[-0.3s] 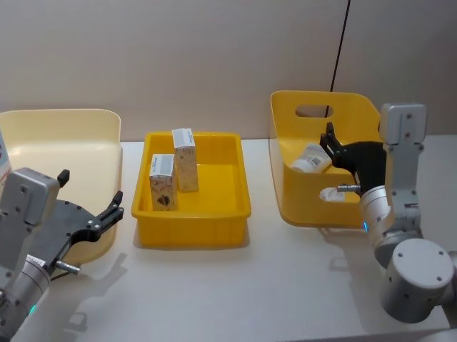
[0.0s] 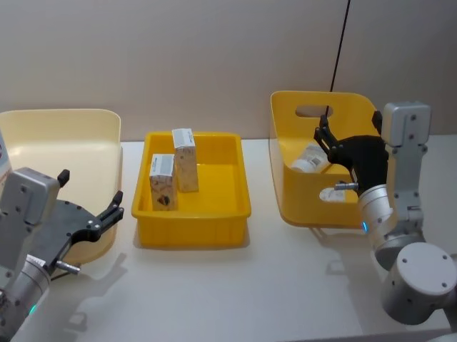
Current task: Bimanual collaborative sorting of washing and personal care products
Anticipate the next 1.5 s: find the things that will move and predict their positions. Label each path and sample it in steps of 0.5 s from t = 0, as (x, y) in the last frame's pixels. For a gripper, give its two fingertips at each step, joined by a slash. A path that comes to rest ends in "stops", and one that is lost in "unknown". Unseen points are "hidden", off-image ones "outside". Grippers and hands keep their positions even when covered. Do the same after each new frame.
right gripper: (323, 115)/(378, 111) (294, 143)/(345, 135) (266, 176)/(314, 163) (256, 192)/(302, 177)

